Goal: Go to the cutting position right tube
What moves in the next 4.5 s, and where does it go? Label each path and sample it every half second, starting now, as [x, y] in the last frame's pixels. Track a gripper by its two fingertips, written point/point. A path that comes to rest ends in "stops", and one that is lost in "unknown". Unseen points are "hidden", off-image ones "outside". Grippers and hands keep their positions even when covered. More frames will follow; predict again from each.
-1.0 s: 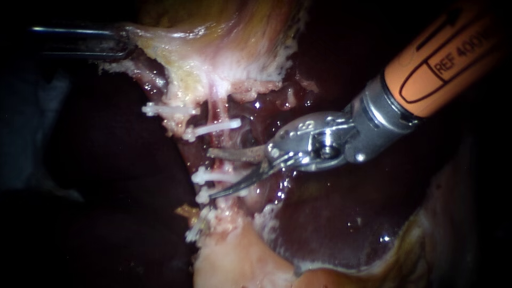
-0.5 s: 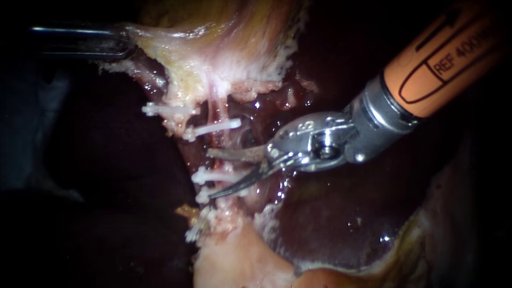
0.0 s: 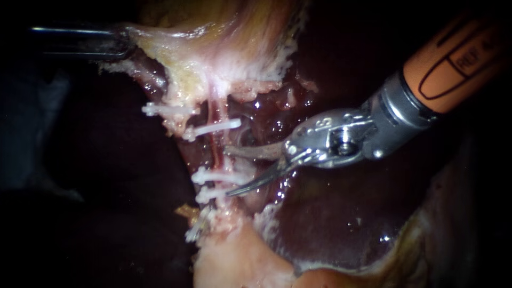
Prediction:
pink tube with white clips: [220, 152] [220, 152] [220, 152] [220, 152] [219, 152] [218, 153] [217, 154] [214, 158] [211, 161] [210, 163]
right gripper: [224, 149]/[226, 194] [238, 145]/[241, 189] [245, 141]/[249, 183] [243, 138]/[247, 177] [221, 141]/[224, 179] [197, 145]/[199, 182] [172, 149]/[174, 185] [164, 152]/[168, 190] [157, 155]/[161, 195] [152, 157]/[158, 198]

